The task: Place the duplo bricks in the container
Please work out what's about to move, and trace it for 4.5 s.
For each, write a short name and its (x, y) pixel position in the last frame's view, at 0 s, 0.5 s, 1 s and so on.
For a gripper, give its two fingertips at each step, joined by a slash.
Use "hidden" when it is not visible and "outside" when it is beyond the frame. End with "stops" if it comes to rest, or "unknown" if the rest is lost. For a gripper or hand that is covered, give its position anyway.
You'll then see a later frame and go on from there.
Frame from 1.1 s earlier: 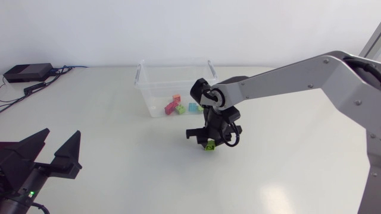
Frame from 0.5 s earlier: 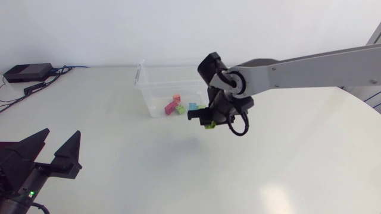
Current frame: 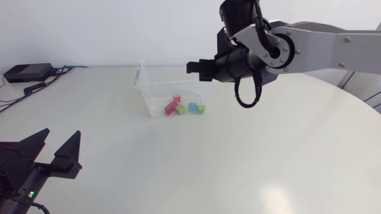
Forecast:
orange duplo brick: (176, 98) (176, 98) (171, 97) (168, 97) stops
robot's right gripper: (200, 78)/(210, 79) (185, 62)/(194, 61) (178, 65)/(201, 63) (202, 34)/(233, 33) (253, 63)/(290, 58) (283, 109)/(321, 97) (251, 162)/(279, 135) (247, 163)/(274, 138) (273, 141)/(305, 131) (297, 133)/(331, 132)

